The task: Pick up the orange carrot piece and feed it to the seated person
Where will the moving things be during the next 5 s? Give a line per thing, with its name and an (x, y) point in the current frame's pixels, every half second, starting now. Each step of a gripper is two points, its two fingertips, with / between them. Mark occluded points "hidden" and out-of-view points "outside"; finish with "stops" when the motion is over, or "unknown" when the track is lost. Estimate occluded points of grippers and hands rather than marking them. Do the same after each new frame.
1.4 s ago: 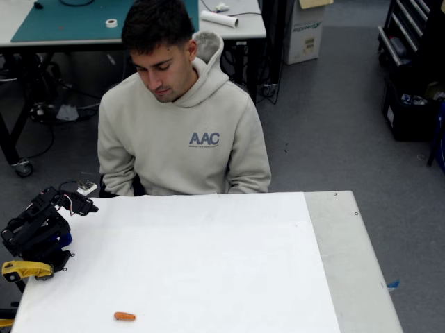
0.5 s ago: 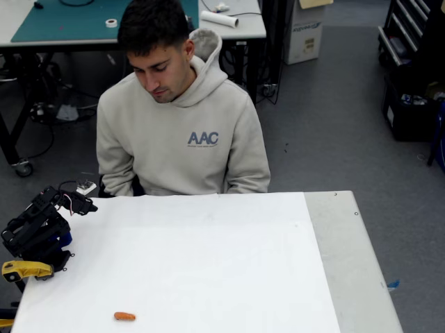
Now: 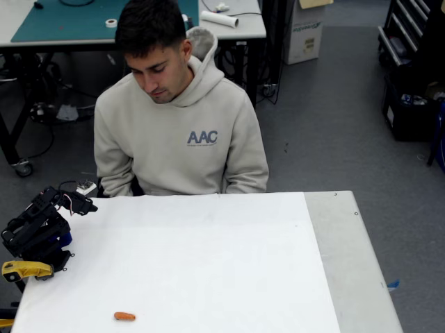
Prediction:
gripper: (97, 210)/(97, 210) (97, 210)/(97, 210) (98, 210)/(98, 210) (98, 211)/(98, 211) (103, 204)/(103, 204) (117, 208)/(117, 208) (136, 232)/(136, 232) (138, 263)/(138, 263) (130, 295)/(130, 295) (119, 312)/(119, 312) (121, 311)/(121, 311)

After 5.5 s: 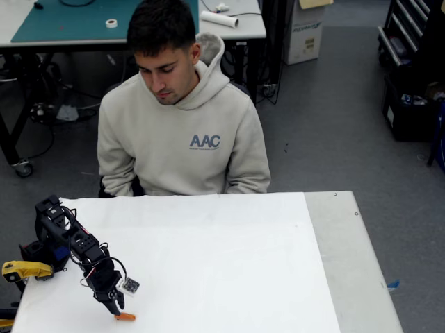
orange carrot piece: (124, 316) (124, 316) (125, 316) (125, 316) (133, 308) (163, 259) (177, 190) (179, 150) (171, 129) (164, 108) (161, 100)
gripper: (124, 309)/(121, 314) (124, 311)/(117, 321) (124, 314)/(117, 324) (124, 314)/(121, 318) (127, 314)/(125, 318) (162, 266)/(163, 268) (182, 192)/(183, 189) (190, 150)/(190, 146) (180, 127)/(180, 123) (170, 104)/(168, 101) (167, 102)/(166, 99)

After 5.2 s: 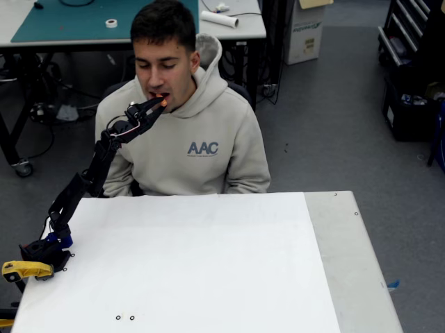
gripper: (167, 102)/(166, 99) (167, 102)/(166, 98) (164, 98)/(162, 95) (159, 95)/(153, 82) (171, 106)/(163, 92) (180, 119)/(173, 107) (179, 119)/(179, 119) (194, 140)/(194, 140) (168, 130)/(168, 130) (124, 127)/(124, 127) (104, 150)/(104, 150)

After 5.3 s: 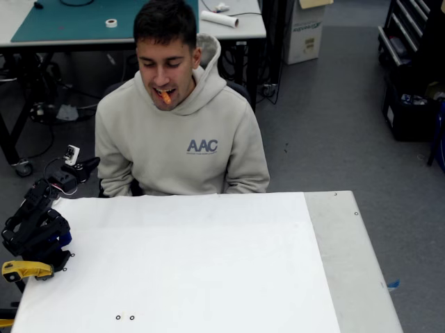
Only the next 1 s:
gripper: (101, 159)/(101, 159) (108, 180)/(108, 180) (105, 202)/(105, 202)

